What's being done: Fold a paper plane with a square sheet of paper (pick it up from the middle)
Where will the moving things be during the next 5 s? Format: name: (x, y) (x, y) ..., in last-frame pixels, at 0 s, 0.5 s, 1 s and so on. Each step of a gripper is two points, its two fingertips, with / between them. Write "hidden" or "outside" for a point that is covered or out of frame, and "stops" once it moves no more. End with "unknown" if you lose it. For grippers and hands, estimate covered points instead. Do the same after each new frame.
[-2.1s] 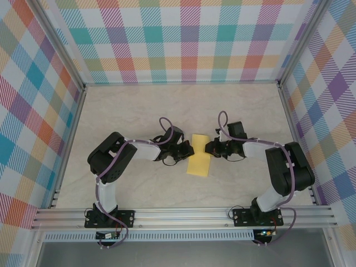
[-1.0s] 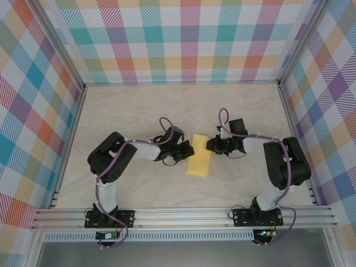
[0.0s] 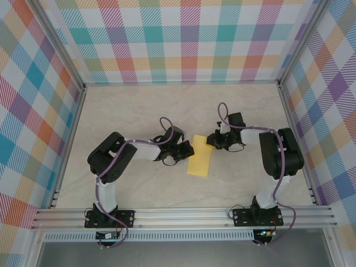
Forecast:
robot's right gripper: (206, 143)/(207, 144) (208, 142)/(209, 143) (208, 136)/(209, 137) (208, 139)/(209, 140) (209, 139)/(210, 140) (209, 138)/(210, 139) (203, 160)/(204, 161) (202, 173)/(204, 174) (203, 170)/(205, 171) (204, 147)/(205, 147) (205, 153)/(206, 154)

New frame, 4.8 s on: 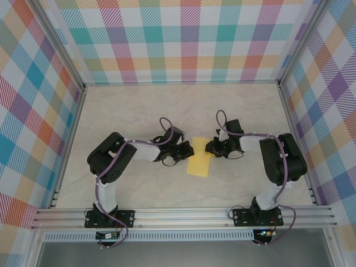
yellow sheet of paper: (200, 156) (200, 156) (200, 156) (200, 157) (199, 157) (199, 157) (199, 157) (197, 157) (197, 157) (195, 156) (189, 151)
robot's left gripper: (194, 154)/(194, 154) (194, 154)/(194, 154) (194, 154)/(194, 154) (194, 154)/(194, 154) (188, 155)/(190, 154) (183, 156)/(186, 154) (181, 155)/(184, 154) (180, 156)/(184, 154) (182, 156)/(188, 153) (181, 157)/(188, 153) (168, 152)/(175, 147)
robot's right gripper: (204, 151)/(206, 152) (206, 142)/(207, 143) (208, 139)/(209, 140) (209, 139)/(211, 141) (209, 153)/(212, 155) (205, 156)/(207, 158) (200, 156)/(202, 158) (206, 153)/(211, 156) (203, 159)/(207, 161) (200, 156)/(203, 158) (194, 149)/(195, 150)

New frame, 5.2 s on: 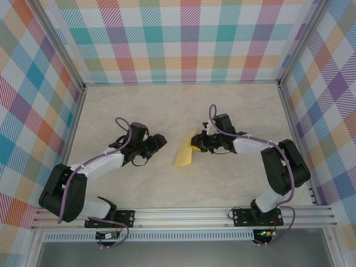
yellow sheet of paper: (186, 149) (177, 145) (180, 149) (185, 154) stops
robot's left gripper: (157, 150)/(165, 143) (154, 152)/(162, 144) (155, 153)/(163, 145) (161, 157)/(170, 149) (167, 157)/(175, 149) (168, 157)/(177, 150) (172, 158)/(179, 152) (174, 159)/(181, 153) (176, 159)/(182, 154) (178, 157)/(183, 153) (179, 154)/(182, 152)
robot's right gripper: (189, 145)/(190, 146) (181, 140)/(182, 141) (187, 152)/(190, 155) (189, 150)/(194, 153) (189, 155)/(194, 157) (190, 156)/(195, 158) (190, 156)/(195, 158) (190, 156)/(195, 159) (190, 156)/(195, 159) (189, 156)/(195, 159) (194, 154)/(202, 157)

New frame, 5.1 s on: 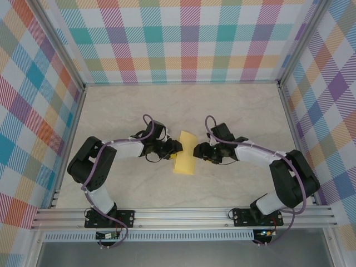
robot's left gripper: (179, 154)/(183, 151) (182, 153)/(186, 150) (182, 152)/(184, 151) (182, 152)/(184, 151) (182, 153)/(184, 151) (169, 151)/(174, 148) (173, 161)/(176, 160) (179, 167)/(180, 167) (172, 167)/(174, 167) stops
robot's right gripper: (194, 155)/(203, 159) (191, 161)/(202, 163) (178, 171)/(190, 165) (175, 171)/(186, 164) (182, 167)/(184, 166) (188, 163)/(189, 163) (188, 162)/(189, 161) stops

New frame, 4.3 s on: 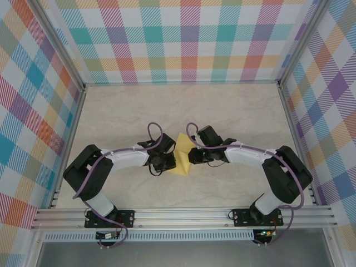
robot's left gripper: (172, 167)/(173, 166) (171, 167)/(173, 166) (171, 167)/(173, 166) (171, 167)/(173, 166) (171, 167)/(173, 166) (171, 167)/(173, 166) (171, 167)/(173, 166) (176, 162)/(178, 162) (180, 161)/(182, 160) stops
robot's right gripper: (190, 159)/(191, 158) (189, 158)/(191, 158) (189, 160)/(191, 160) (189, 159)/(191, 159) (189, 159)/(191, 159) (189, 159)/(191, 158) (189, 159)/(191, 158) (190, 163)/(199, 162) (182, 169)/(192, 166) (177, 169)/(188, 164) (182, 165)/(186, 164)

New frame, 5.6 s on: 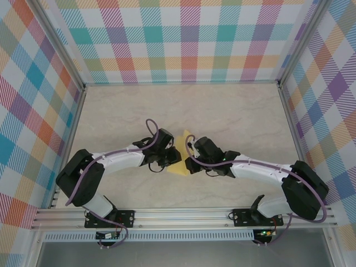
robot's left gripper: (177, 160)/(179, 159) (174, 164)/(177, 163) (172, 167)/(174, 167) (172, 167)/(174, 167) (172, 167)/(174, 167) (172, 168)/(174, 167) (172, 167)/(174, 167) (172, 167)/(174, 167) (172, 163)/(173, 163) (177, 153)/(177, 153) (180, 153)/(180, 153)

